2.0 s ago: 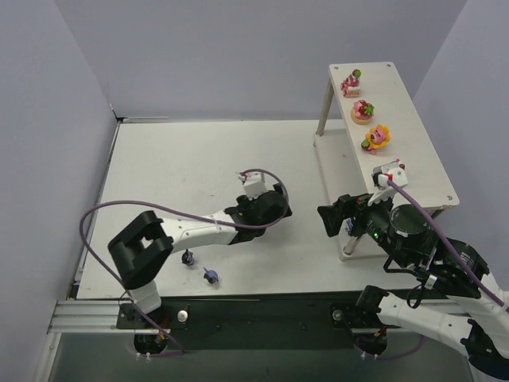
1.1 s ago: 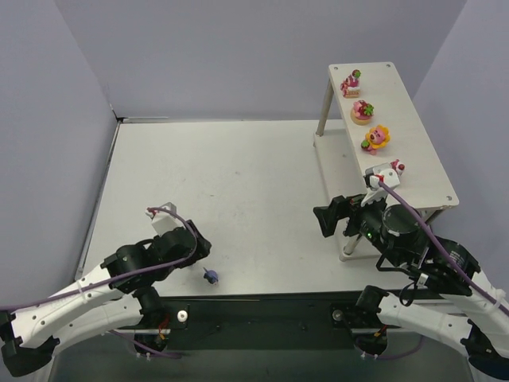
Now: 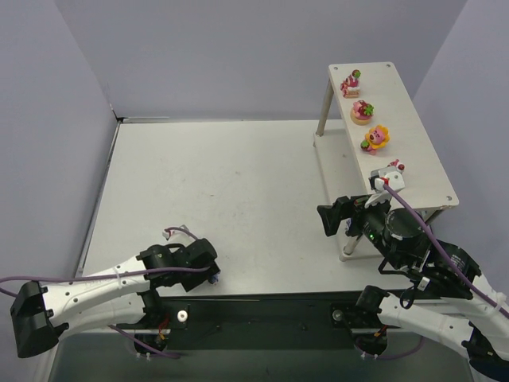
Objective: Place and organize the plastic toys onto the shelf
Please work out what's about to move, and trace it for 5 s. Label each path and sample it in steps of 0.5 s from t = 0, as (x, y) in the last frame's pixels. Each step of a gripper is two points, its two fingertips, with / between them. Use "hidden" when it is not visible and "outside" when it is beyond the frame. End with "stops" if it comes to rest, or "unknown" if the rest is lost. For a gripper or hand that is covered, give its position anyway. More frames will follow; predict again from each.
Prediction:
light purple toy figure: (212, 277) (212, 277) (224, 268) (246, 247) (284, 205) (312, 183) (323, 187) (326, 190) (327, 190) (325, 191) (290, 200)
robot's left gripper: (201, 281)/(219, 270) (203, 282)/(216, 273) (206, 280)/(217, 273) (239, 250)/(251, 247) (277, 202)/(288, 201) (309, 179)/(320, 178) (320, 185)/(330, 184) (321, 187)/(332, 186) (322, 187)/(334, 186) (326, 185)/(337, 184) (288, 194)/(300, 193)

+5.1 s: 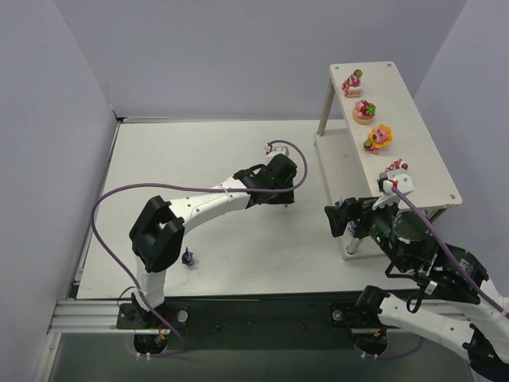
light purple toy figure: (285, 201) (279, 213) (278, 216) hidden hidden (284, 202) (284, 202) (284, 202) (284, 202) (284, 202) hidden
robot's left gripper: (282, 198)/(294, 198) (274, 211)/(285, 211) (272, 215)/(283, 214) (268, 216)/(287, 215) (265, 213)/(290, 211) (250, 204)/(275, 201) (198, 206)/(223, 195) (141, 216)/(166, 200) (148, 241)/(173, 228) (176, 258)/(198, 251) (184, 263)/(198, 258)
robot's right gripper: (324, 207)/(353, 199) (320, 206)/(350, 198) (320, 206)/(350, 198) (321, 206)/(351, 198) (320, 207)/(351, 198) (300, 203)/(330, 189) (253, 222)/(276, 202) (220, 262)/(228, 234) (214, 253)/(218, 229) (233, 238)/(244, 214) (242, 234)/(254, 210)

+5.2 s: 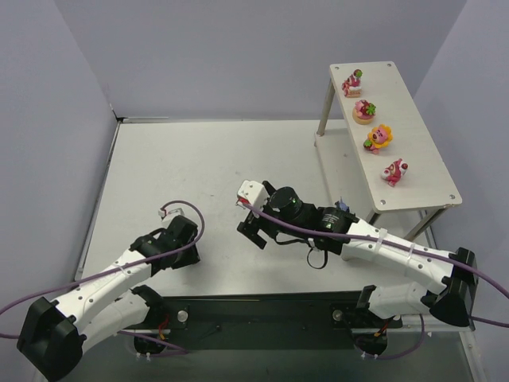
robot's left gripper: (187, 261)/(198, 258) (216, 244)/(227, 246) (256, 239)/(263, 247) (257, 241)/(263, 250) (251, 236)/(263, 254) (246, 230)/(262, 250) (210, 229)/(233, 238) (189, 231)/(214, 236) (186, 231)/(212, 236) stops
robot's right gripper: (245, 232)/(258, 208) (255, 225)/(272, 201) (272, 219)/(293, 199) (276, 215)/(299, 196) (277, 213)/(300, 195) (281, 206)/(305, 188) (263, 229)/(277, 203) (256, 247)/(261, 224) (252, 244)/(256, 223) (257, 249)/(260, 228) (259, 252)/(262, 231)

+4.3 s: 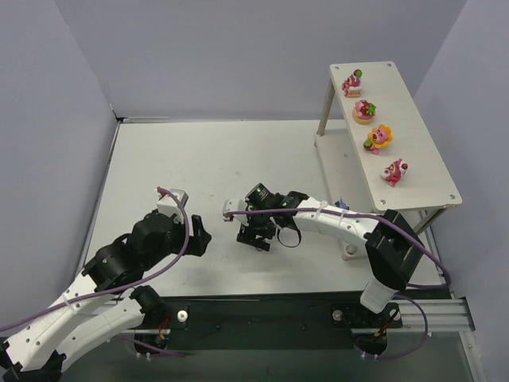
dark purple toy figure: (258, 244) (258, 240) (258, 236) (258, 232) hidden hidden hidden hidden hidden hidden hidden
robot's left gripper: (186, 231)/(211, 236) (185, 231)/(210, 236) (185, 231)/(210, 236) (184, 231)/(209, 236) (187, 233)/(211, 238) (197, 233)/(220, 239) (198, 235)/(221, 240) stops
robot's right gripper: (255, 246)/(259, 225) (258, 251)/(261, 229) (260, 250)/(262, 234) (260, 236)/(262, 232) (274, 205)/(278, 202) (315, 182)/(320, 181) (322, 184)/(327, 183) (327, 184)/(332, 183) (332, 186)/(337, 185) stops

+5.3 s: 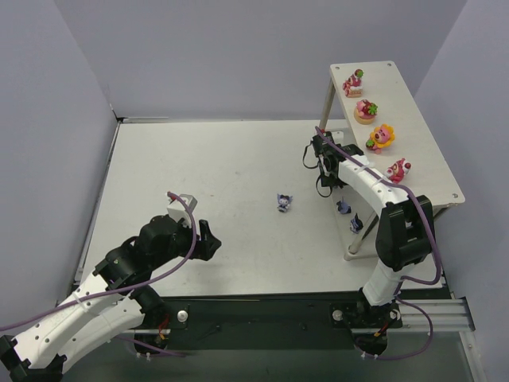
robot's right gripper: (334, 185)/(342, 184) (334, 184)/(343, 183) (336, 183)/(345, 183) (338, 184)/(346, 184) (328, 179)/(342, 178) (284, 192)/(301, 186) (274, 203)/(288, 198) (274, 201)/(286, 197) (275, 200)/(286, 195) (277, 199)/(283, 197) (279, 197)/(281, 197)

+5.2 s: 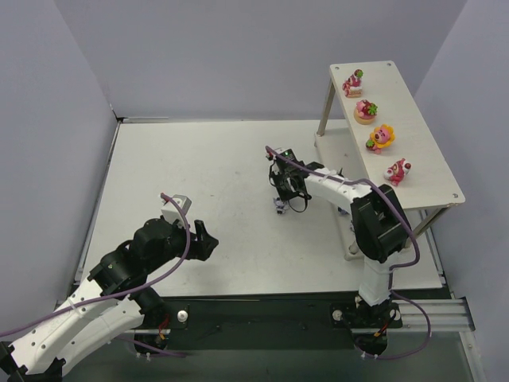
light purple toy figure: (280, 205) (280, 207) (280, 207) (280, 207) (280, 205) hidden (306, 150) (318, 144) (318, 146) (327, 145) (331, 144)
robot's right gripper: (281, 198)/(281, 198) (277, 200)/(285, 197) (274, 201)/(286, 196) (273, 209)/(284, 204) (275, 207)/(282, 205) (279, 181)/(287, 179) (295, 153)/(302, 153) (315, 143)/(321, 146) (316, 146)/(321, 147) (326, 144)/(331, 145) (328, 142)/(333, 145)

